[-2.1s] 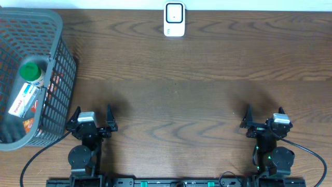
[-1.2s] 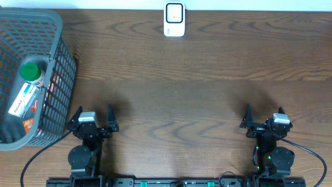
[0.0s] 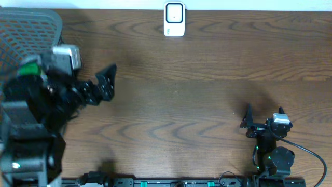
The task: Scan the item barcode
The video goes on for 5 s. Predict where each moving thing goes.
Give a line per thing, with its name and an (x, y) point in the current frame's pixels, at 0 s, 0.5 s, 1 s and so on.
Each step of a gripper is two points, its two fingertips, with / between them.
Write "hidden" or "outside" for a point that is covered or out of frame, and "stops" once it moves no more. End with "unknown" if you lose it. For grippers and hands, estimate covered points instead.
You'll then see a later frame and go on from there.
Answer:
white jar with green lid: (32, 74) (32, 74) (32, 74) (32, 74) (32, 74) (33, 74) (33, 74) (34, 74) hidden (95, 34) (161, 63)
robot's left gripper: (81, 63)/(113, 67) (15, 55)/(56, 45) outside outside (7, 81)/(24, 61) (23, 79)/(40, 62) (31, 81)/(43, 68) (30, 79)/(41, 67) outside (82, 36)/(99, 26) (155, 59)/(172, 57)

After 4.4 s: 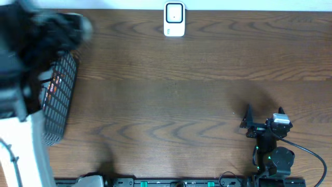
white jar with green lid: (79, 28) (156, 59) (181, 80) (195, 96) stops
robot's left gripper: (59, 32)/(75, 20) (144, 55)/(162, 51) (181, 80)/(197, 81) (187, 94)/(204, 98) (183, 68)/(212, 74) outside outside/(20, 71) (29, 98)/(52, 85) (35, 100)/(57, 89) (37, 97)/(54, 89) (42, 98)/(51, 93)

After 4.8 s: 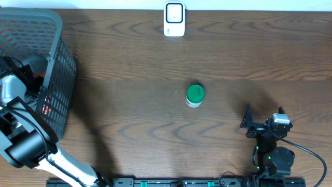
red Top candy bar: (43, 94) (44, 96) (46, 98) (45, 99) (42, 97) (31, 85) (56, 73) (133, 83) (160, 91) (163, 94) (166, 97)
robot's left gripper: (39, 95)/(49, 91) (23, 85)/(34, 78) (11, 91)/(36, 76) (36, 107)/(56, 93) (43, 103)/(50, 98) (12, 82)/(20, 76) (46, 70)/(55, 66) (137, 88)/(145, 87) (156, 97)/(175, 98) (48, 30)/(86, 19) outside/(9, 80)

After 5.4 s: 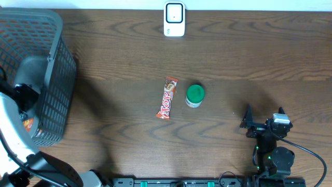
small orange and white pack: (32, 126) (32, 126) (32, 125) (34, 122) (35, 120) hidden (107, 63) (146, 88) (148, 93) stops
robot's left gripper: (9, 122)/(31, 101) (13, 121)/(39, 106) (26, 130)/(49, 116) (33, 129)/(46, 119) (34, 123)/(47, 114) outside/(8, 50) (105, 60)/(121, 62) (141, 84)/(155, 86) (130, 95)/(153, 97) (17, 49)/(59, 34) outside

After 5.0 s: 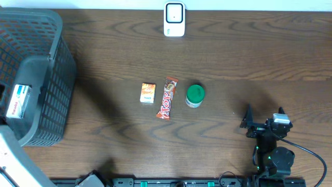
robot's left gripper: outside outside/(16, 85) outside/(25, 92) (5, 100)/(32, 97) outside/(26, 93) (1, 99)/(27, 94) (10, 102)/(34, 97) (14, 100)/(32, 96) (16, 97)/(38, 92) (15, 101)/(36, 97) (16, 103)/(34, 99)

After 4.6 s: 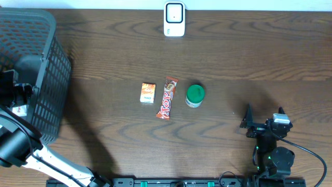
white Panadol box: (21, 100) (21, 100) (23, 97) (23, 84) (12, 56) (33, 48) (109, 53) (135, 70) (162, 87) (174, 87) (177, 75)
robot's left gripper: (15, 102)/(37, 97) (16, 103)/(34, 100) (18, 103)/(30, 101) (33, 89)/(45, 88) outside/(12, 58) (30, 53)/(45, 50) (110, 56)/(122, 60) (147, 82)/(156, 88) (167, 94)/(173, 102) (169, 88)/(176, 98) (175, 76)/(183, 77)
robot's right gripper: (250, 104)/(278, 107) (250, 104)/(278, 107) (250, 104)/(278, 107) (250, 104)/(278, 107) (250, 104)/(278, 107) (250, 104)/(278, 107) (250, 104)/(278, 107) (250, 104)/(278, 107) (245, 105)/(273, 106) (214, 124)/(226, 112) (212, 132)/(213, 125)

